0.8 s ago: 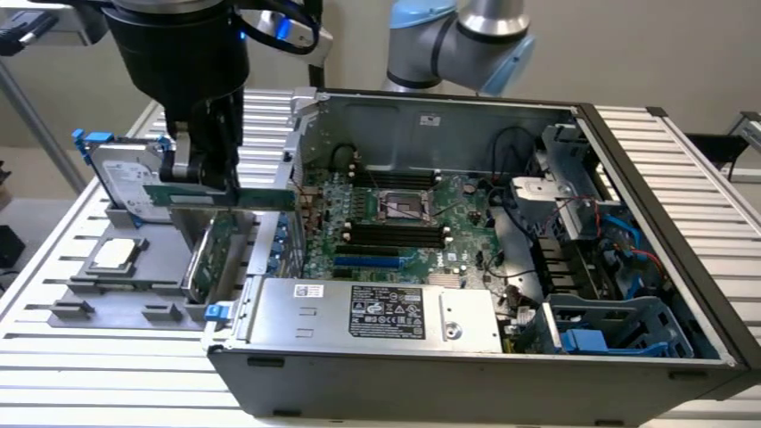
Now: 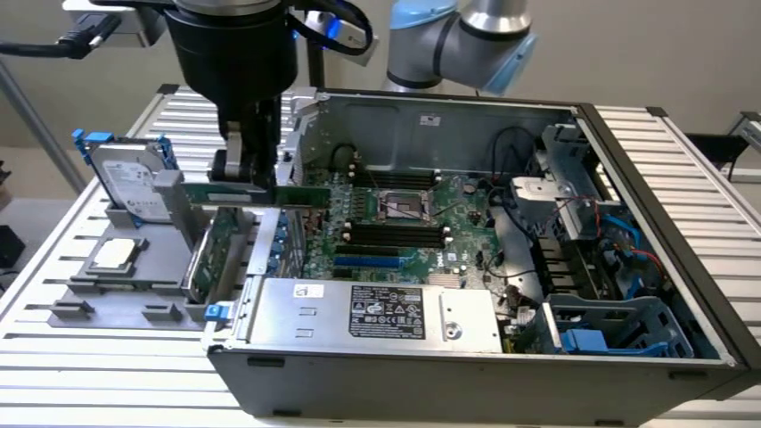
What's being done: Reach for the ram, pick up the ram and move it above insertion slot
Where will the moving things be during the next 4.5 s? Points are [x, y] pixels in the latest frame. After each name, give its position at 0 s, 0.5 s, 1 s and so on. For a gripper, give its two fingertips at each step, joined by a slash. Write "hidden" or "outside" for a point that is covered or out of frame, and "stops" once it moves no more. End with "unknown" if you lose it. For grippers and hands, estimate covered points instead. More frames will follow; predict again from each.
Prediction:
green RAM module: [256, 195] [273, 190] [290, 185] [308, 179] [325, 172] [347, 170] [364, 171] [379, 172] [387, 172] [395, 172]
gripper: [265, 195]/[264, 198] [284, 193]/[284, 196] [300, 189]/[300, 191] [314, 180]/[313, 183] [330, 173]/[330, 176] [351, 172]/[350, 174] [370, 173]/[370, 176] [385, 174]/[385, 176] [398, 174]/[398, 176] [402, 174]/[402, 176]

